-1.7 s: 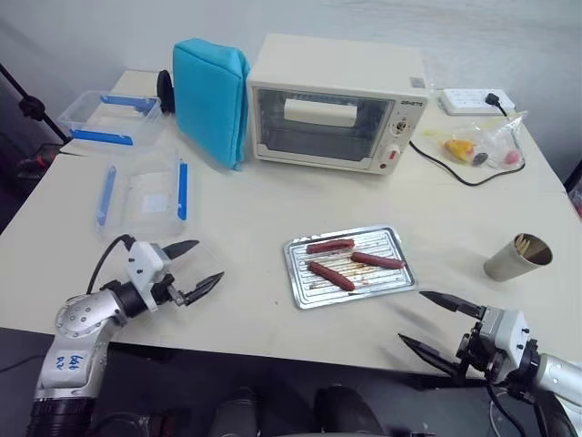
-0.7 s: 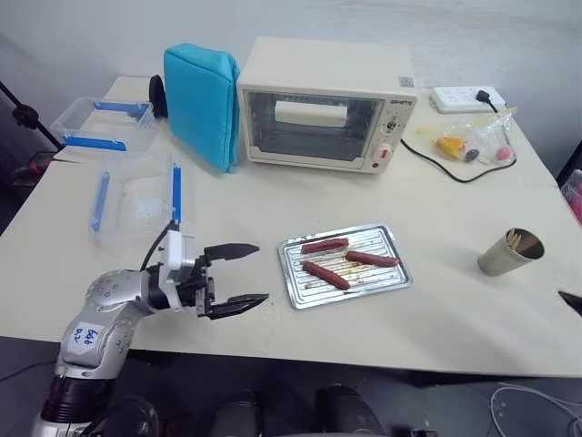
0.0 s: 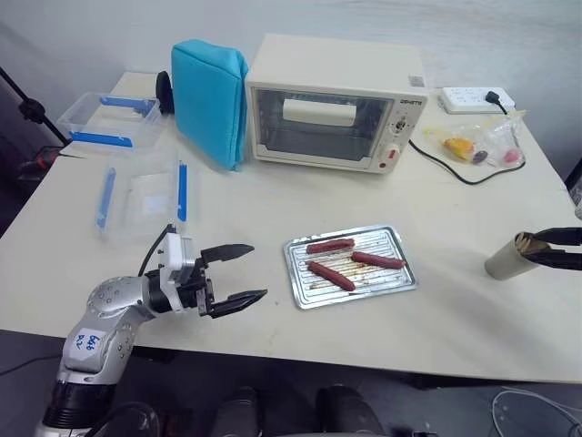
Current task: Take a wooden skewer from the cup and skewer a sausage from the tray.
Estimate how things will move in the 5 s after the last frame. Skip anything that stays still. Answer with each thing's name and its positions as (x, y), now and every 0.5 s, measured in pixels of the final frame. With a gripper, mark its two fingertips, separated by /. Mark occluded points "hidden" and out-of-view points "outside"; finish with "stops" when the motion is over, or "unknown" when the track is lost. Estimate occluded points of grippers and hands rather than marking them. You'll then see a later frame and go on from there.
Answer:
wooden skewer: (517, 248) (517, 248) (517, 248) (516, 248) (515, 248) (516, 249) (516, 249) (535, 231) (554, 213) (523, 177) (435, 155)
left gripper: (255, 248)/(267, 290) (253, 246)/(266, 288) (251, 244)/(265, 287) (249, 243)/(264, 285) (249, 243)/(264, 285) (248, 242)/(264, 284) (248, 241)/(264, 282) (249, 241)/(264, 282) (251, 241)/(265, 282) (267, 225)/(282, 268) (306, 184)/(327, 227)
right gripper: (531, 236)/(522, 255) (528, 235)/(517, 253) (524, 234)/(512, 252) (521, 234)/(509, 249) (521, 237)/(513, 246) (526, 234)/(511, 250) (523, 242)/(514, 253) outside outside outside (468, 127)/(465, 130)

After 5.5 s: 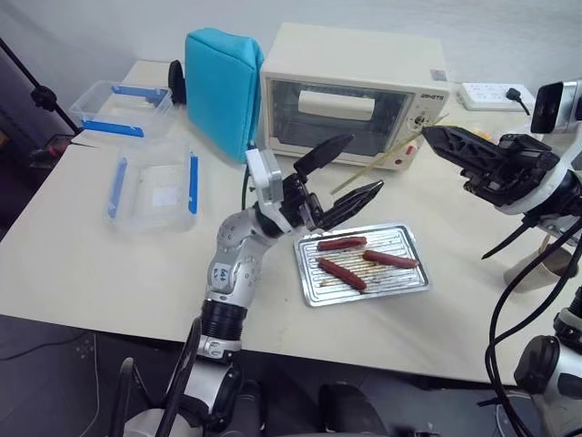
wooden skewer: (389, 154) (379, 144) (365, 138) (275, 190) (207, 242) (201, 247) (205, 247) (206, 246) (207, 245) (218, 264) (244, 295)
left gripper: (354, 136)/(384, 181) (356, 135)/(376, 163) (354, 136)/(361, 144) (270, 190)/(274, 193) (209, 237)/(212, 240) (206, 240)/(209, 244) (209, 241)/(212, 245) (210, 240)/(213, 243) (212, 238)/(214, 242) (225, 258)/(227, 262) (252, 289)/(252, 294)
right gripper: (425, 127)/(422, 130) (423, 139)/(420, 142) (420, 158)/(416, 161) (423, 244)/(415, 273) (410, 273)/(400, 313) (357, 254)/(343, 290) (327, 257)/(313, 284) (326, 263)/(319, 277) (324, 263)/(318, 277) (323, 269)/(320, 283) (323, 277)/(323, 290)

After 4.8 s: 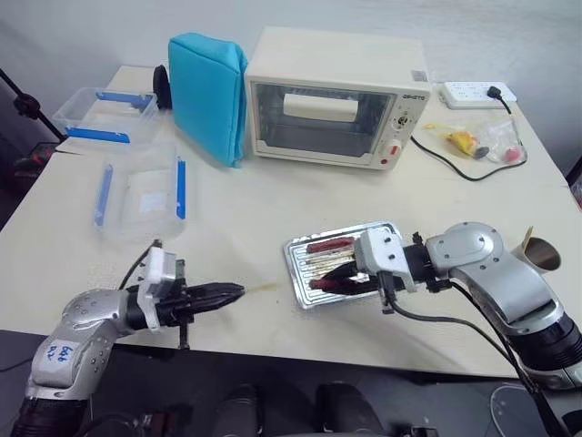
wooden skewer: (234, 293) (260, 297) (267, 293) (269, 294) (270, 295) (274, 295) (279, 294) (296, 287) (324, 285) (298, 285) (177, 200)
red sausage: (336, 285) (337, 283) (338, 285) (340, 287) (342, 288) (341, 288) (340, 288) (349, 283) (371, 280) (349, 280) (210, 161)
left gripper: (244, 288)/(245, 292) (264, 291)/(264, 297) (267, 289)/(268, 294) (268, 289)/(268, 295) (268, 290)/(269, 296) (273, 290)/(274, 295) (277, 290)/(278, 295) (295, 282)/(296, 288) (323, 281)/(323, 286) (296, 281)/(296, 287) (173, 204)/(176, 207)
right gripper: (323, 278)/(323, 290) (323, 277)/(324, 290) (324, 279)/(324, 291) (325, 282)/(325, 294) (327, 282)/(327, 295) (327, 282)/(327, 295) (326, 282)/(326, 295) (327, 279)/(328, 290) (322, 281)/(319, 296) (323, 261)/(334, 311) (395, 181)/(375, 236)

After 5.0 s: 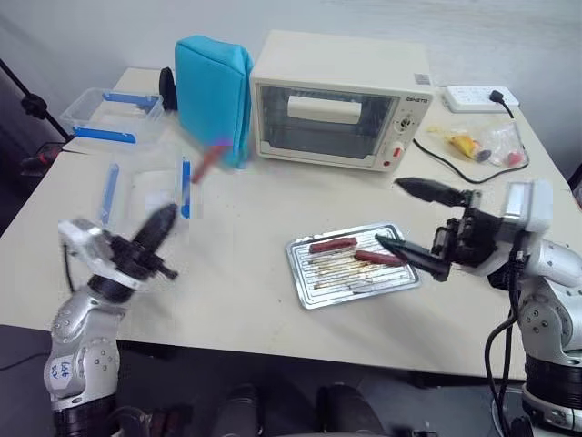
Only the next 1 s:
wooden skewer: (177, 200) (108, 178) (145, 206)
red sausage: (210, 161) (115, 147) (166, 186)
left gripper: (173, 204)/(176, 207) (107, 180)/(112, 180) (118, 174)/(158, 183)
right gripper: (395, 181)/(375, 236) (416, 165)/(383, 217) (404, 192)/(377, 244)

